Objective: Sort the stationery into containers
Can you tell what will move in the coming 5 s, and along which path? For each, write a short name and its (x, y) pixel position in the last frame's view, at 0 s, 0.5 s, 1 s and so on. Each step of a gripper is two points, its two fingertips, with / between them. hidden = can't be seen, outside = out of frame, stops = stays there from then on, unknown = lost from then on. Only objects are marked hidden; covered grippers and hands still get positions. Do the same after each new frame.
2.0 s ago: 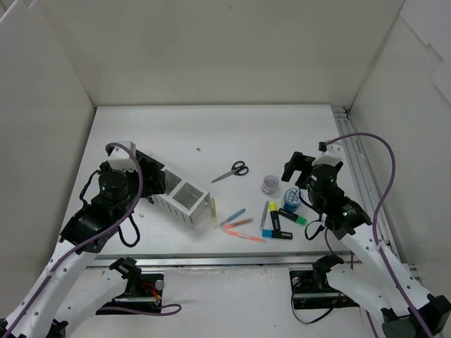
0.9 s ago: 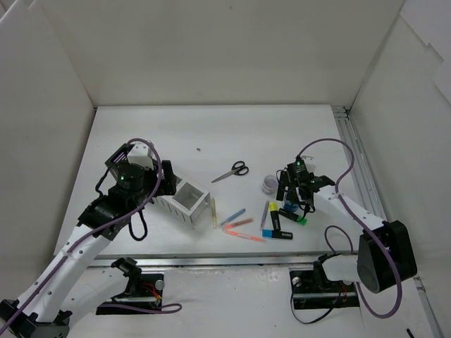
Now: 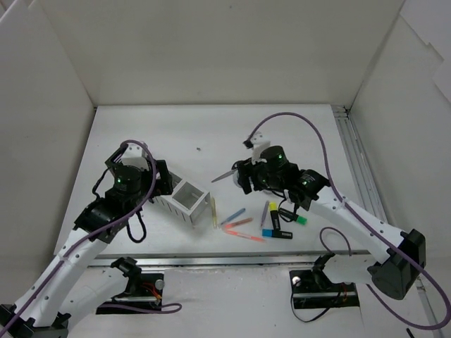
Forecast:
blue round tub with patterned lid: (242, 177) (192, 189) (188, 197) (188, 201) (188, 201) (188, 201) hidden hidden (188, 201) (188, 201) hidden
robot's left gripper: (144, 178)/(171, 176) (135, 185)/(162, 181) (135, 186)/(162, 182) (136, 186)/(163, 182) (172, 151)/(199, 156) (254, 166)/(271, 180) (264, 177)/(279, 192) (269, 181)/(277, 189) (253, 167)/(263, 174) (181, 187)/(195, 189) (180, 192)/(194, 194)
robot's right gripper: (239, 182)/(253, 174) (186, 195)/(195, 182) (186, 201)/(195, 187) (182, 200)/(195, 183) (242, 166)/(267, 162) (315, 185)/(338, 200) (316, 191)/(338, 206) (316, 191)/(339, 205) (312, 193)/(335, 205) (308, 191)/(331, 203) (304, 192)/(327, 203)

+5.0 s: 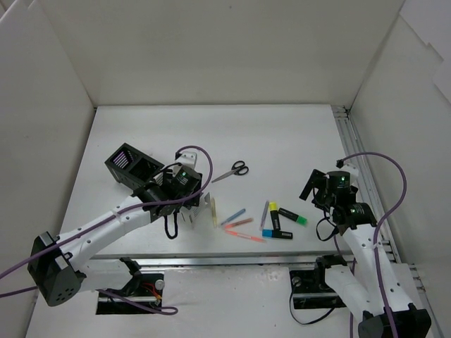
black highlighter with yellow cap: (275, 216) (275, 216) (275, 216) (275, 216) (275, 216) (273, 215) (260, 181) (202, 167) (171, 170) (170, 184) (170, 185)
robot's left gripper: (180, 192)/(194, 194) (171, 189)/(198, 192) (162, 181)/(190, 184) (159, 182)/(187, 184) (158, 182)/(185, 184) (153, 184)/(181, 186) (146, 185)/(174, 183) (118, 198)/(144, 184) (123, 203)/(147, 189) (125, 199)/(150, 187) (152, 186)/(178, 184)
robot's right gripper: (304, 192)/(327, 203) (297, 195)/(321, 203) (269, 204)/(292, 201) (271, 217)/(281, 217) (273, 219)/(278, 219) (271, 218)/(276, 218) (259, 187)/(264, 187) (197, 155)/(201, 152) (161, 178)/(164, 174) (158, 184)/(169, 165) (227, 159)/(250, 153)

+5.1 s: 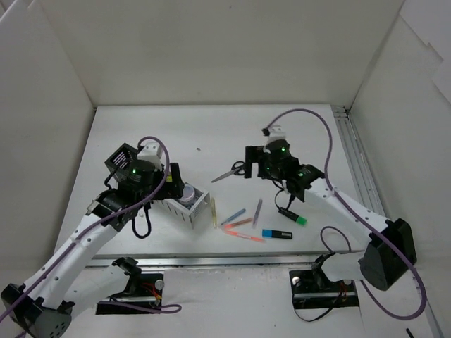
black highlighter with green cap: (292, 216) (292, 216) (292, 216) (292, 216) (292, 214) (289, 211) (263, 197) (201, 161) (163, 166) (171, 184) (171, 184)
robot's left gripper: (158, 184)/(184, 184) (231, 181)/(246, 202) (231, 184)/(245, 205) (216, 178)/(233, 197) (205, 174)/(224, 191) (187, 174)/(208, 187) (167, 172)/(192, 179) (123, 199)/(149, 187) (120, 206)/(144, 192) (122, 204)/(147, 191) (153, 184)/(179, 183)
robot's right gripper: (243, 167)/(267, 165) (297, 194)/(319, 206) (288, 208)/(309, 222) (283, 206)/(299, 224) (290, 199)/(300, 211) (296, 205)/(299, 208) (272, 179)/(276, 180) (197, 143)/(200, 141) (154, 159)/(156, 156) (154, 173)/(162, 163) (213, 142)/(232, 137)

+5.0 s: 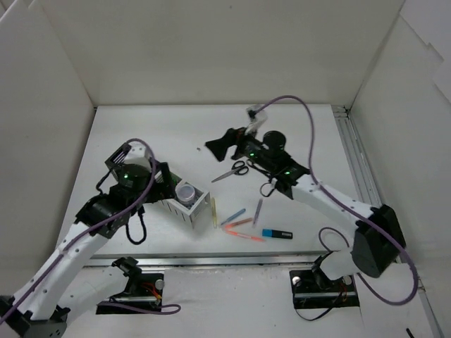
black highlighter with blue cap: (277, 234) (277, 234) (277, 234) (277, 234) (277, 234) (277, 234) (278, 230) (256, 203) (217, 172) (171, 172) (163, 180)
robot's left gripper: (148, 187)/(175, 184) (185, 175)/(209, 185) (178, 178)/(203, 187) (169, 178)/(194, 185) (168, 180)/(193, 186) (163, 178)/(188, 183) (156, 176)/(182, 179) (151, 175)/(177, 176) (126, 188)/(151, 178) (123, 197)/(147, 184) (123, 199)/(146, 186)
robot's right gripper: (205, 145)/(222, 138) (251, 203)/(274, 193) (261, 220)/(279, 203) (262, 217)/(272, 195) (269, 237)/(275, 214) (273, 238)/(275, 225) (273, 232)/(274, 228) (265, 197)/(267, 193) (203, 168)/(206, 163) (161, 169)/(163, 165) (153, 187)/(161, 166)

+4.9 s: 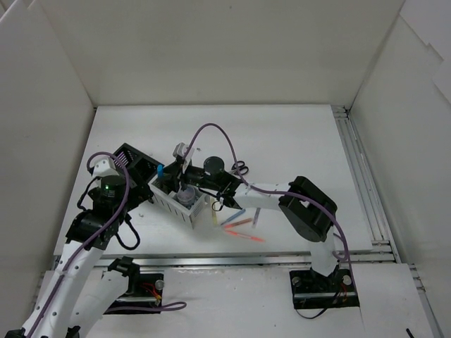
black highlighter with blue cap: (161, 177) (168, 189) hidden hidden hidden hidden hidden hidden hidden hidden hidden
slim purple pen: (257, 213) (257, 213) (257, 213) (257, 213) (257, 213) (257, 213) (257, 213) (257, 213) (255, 211) (257, 203) (233, 173)
slim blue pen: (233, 217) (233, 217) (233, 217) (233, 217) (233, 217) (233, 217) (233, 217) (233, 217) (224, 208) (218, 204) (217, 204)
slim pale orange pen: (237, 223) (237, 223) (237, 223) (237, 223) (237, 223) (237, 223) (237, 223) (237, 223) (228, 220) stops
robot's left gripper: (123, 199)/(146, 186) (123, 198)/(147, 185) (156, 177)/(182, 175) (213, 180)/(236, 191) (216, 188)/(238, 201) (196, 184)/(221, 193) (172, 195)/(200, 198) (168, 197)/(196, 197) (168, 196)/(196, 197) (163, 195)/(192, 194) (164, 182)/(192, 183)
robot's right gripper: (156, 180)/(159, 173) (160, 175)/(173, 153) (228, 147)/(248, 138) (291, 173)/(316, 181) (266, 190)/(288, 178) (257, 149)/(259, 121) (266, 205)/(252, 187) (266, 219)/(256, 208) (259, 210)/(258, 209) (262, 209)/(262, 208) (235, 166)/(235, 165)

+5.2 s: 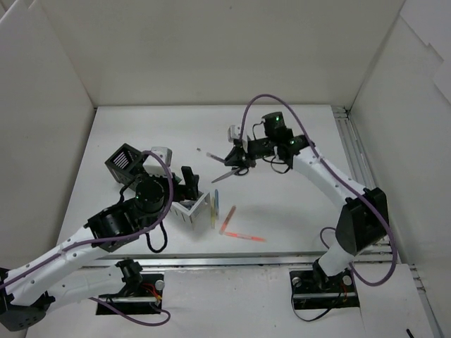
slim purple pen: (221, 161) (193, 131) (150, 150) hidden hidden hidden hidden (147, 173) stops
robot's left gripper: (168, 172)/(197, 175) (163, 164)/(192, 167) (137, 188)/(164, 180) (133, 194)/(160, 186) (133, 193)/(160, 185) (177, 185)/(204, 194) (230, 199)/(245, 220) (246, 223)/(253, 244) (253, 236)/(254, 243) (258, 237)/(258, 237) (261, 216)/(261, 216)
robot's right gripper: (224, 164)/(224, 163) (195, 137)/(196, 137) (150, 153)/(150, 153) (141, 164)/(143, 161) (140, 166)/(148, 156) (212, 115)/(231, 109) (286, 140)/(310, 146) (303, 152)/(327, 161) (301, 156)/(325, 165) (303, 155)/(327, 164) (306, 155)/(330, 163)

